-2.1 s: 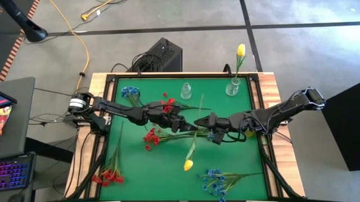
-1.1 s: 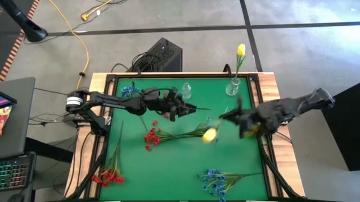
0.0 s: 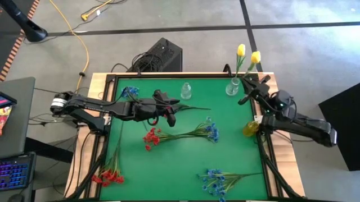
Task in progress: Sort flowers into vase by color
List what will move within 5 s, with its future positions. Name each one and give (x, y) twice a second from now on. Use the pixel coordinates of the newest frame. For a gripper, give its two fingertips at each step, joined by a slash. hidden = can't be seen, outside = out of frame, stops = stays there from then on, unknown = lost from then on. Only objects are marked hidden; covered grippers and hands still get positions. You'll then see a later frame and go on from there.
yellow tulip: (249, 68) (244, 62) (243, 62) (242, 61) (234, 65) (231, 70) stops
robot's left gripper: (180, 102)/(183, 106) (180, 102)/(183, 106) (179, 102)/(182, 107) (179, 102)/(182, 106) (179, 102)/(182, 106) (179, 102)/(182, 106) (179, 105)/(181, 110) (176, 114)/(178, 119) (176, 122)/(176, 127) (176, 133)/(176, 138) (182, 111)/(183, 116)
robot's right gripper: (240, 77)/(240, 77) (238, 70)/(239, 70) (239, 70)/(239, 70) (237, 70)/(237, 70) (235, 72)/(237, 70) (233, 75)/(239, 72) (230, 83)/(235, 77) (223, 106)/(226, 100) (214, 128)/(215, 121) (207, 139)/(208, 131) (206, 138)/(207, 130)

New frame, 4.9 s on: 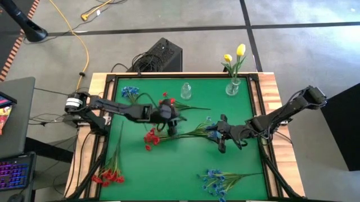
red flower bunch: (178, 106) (178, 106) (177, 106) (174, 105) (169, 108) (170, 118) (173, 127) (172, 128) (173, 138) (178, 147) (180, 137)
robot's left gripper: (181, 114)/(182, 119) (186, 103)/(186, 108) (180, 103)/(180, 111) (176, 107)/(176, 108) (173, 105)/(173, 106) (178, 116)/(178, 117) (181, 123)/(182, 124) (181, 122)/(182, 123) (185, 121)/(185, 128) (185, 102)/(185, 111) (184, 112)/(183, 121)
robot's right gripper: (206, 138)/(207, 130) (206, 138)/(207, 130) (206, 140)/(207, 131) (206, 139)/(207, 131) (205, 138)/(205, 130) (201, 122)/(202, 115) (196, 114)/(196, 110) (196, 116)/(196, 116) (194, 125)/(194, 124) (196, 138)/(196, 138) (192, 117)/(192, 116)

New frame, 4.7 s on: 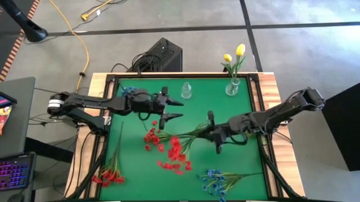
red flower bunch: (181, 149) (179, 129) (176, 110) (175, 99) (176, 97) (176, 94) (176, 88) (178, 72) (181, 61) (182, 63) (181, 66)
robot's left gripper: (183, 106)/(183, 115) (186, 109)/(186, 119) (185, 104)/(186, 114) (190, 97)/(191, 106) (193, 100)/(194, 106) (193, 102)/(193, 102) (192, 98)/(192, 98) (182, 72)/(182, 72) (188, 72)/(188, 72) (187, 73)/(187, 73) (185, 77)/(185, 77)
robot's right gripper: (195, 136)/(195, 135) (190, 112)/(190, 111) (189, 108)/(189, 106) (189, 106)/(189, 105) (189, 105)/(189, 104) (189, 106)/(189, 104) (191, 112)/(192, 102) (205, 123)/(206, 114) (202, 137)/(202, 126) stops

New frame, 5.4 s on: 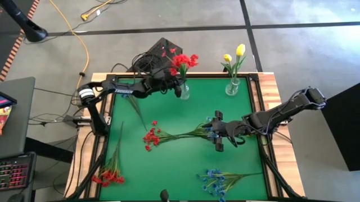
robot's left gripper: (186, 80)/(186, 80) (187, 81)/(187, 81) (186, 83)/(188, 86) (184, 84)/(186, 90) (176, 88)/(178, 94) (173, 99)/(172, 106) (170, 112)/(169, 119) (175, 136)/(173, 144) (181, 137)/(181, 145) (179, 133)/(180, 141) (178, 135)/(179, 142)

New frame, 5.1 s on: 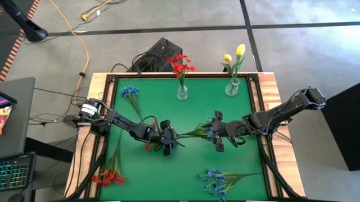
robot's left gripper: (177, 135)/(178, 142) (177, 136)/(178, 139) (183, 138)/(183, 139) (181, 139)/(181, 140) (179, 141)/(179, 141) (181, 141)/(181, 141) (180, 141)/(180, 141) (182, 137)/(181, 141) (185, 128)/(184, 135) (170, 116)/(171, 123) (163, 111)/(164, 117)
robot's right gripper: (202, 138)/(202, 128) (202, 138)/(202, 128) (202, 138)/(202, 128) (200, 141)/(200, 131) (193, 147)/(193, 138) (192, 149)/(192, 142) (191, 145)/(191, 145) stops

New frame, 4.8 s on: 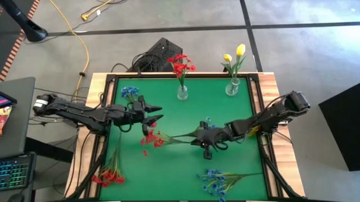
red flower bunch: (162, 140) (166, 132) (165, 118) (163, 118) (164, 117) (164, 115) (164, 112) (166, 108) (168, 106) (169, 96) (170, 80)
robot's left gripper: (162, 109)/(164, 115) (170, 117)/(171, 123) (184, 120)/(184, 127) (186, 119)/(186, 126) (187, 121)/(186, 128) (185, 123)/(183, 131) (185, 118)/(184, 125) (185, 120)/(185, 122) (186, 120)/(186, 120) (186, 114)/(186, 114) (180, 89)/(180, 89)
robot's right gripper: (191, 145)/(191, 144) (189, 139)/(189, 138) (186, 129)/(186, 128) (186, 129)/(186, 128) (186, 129)/(186, 128) (186, 126)/(186, 125) (186, 124)/(186, 123) (186, 124)/(186, 123) (186, 124)/(186, 122) (189, 126)/(189, 116) (198, 125)/(199, 116)

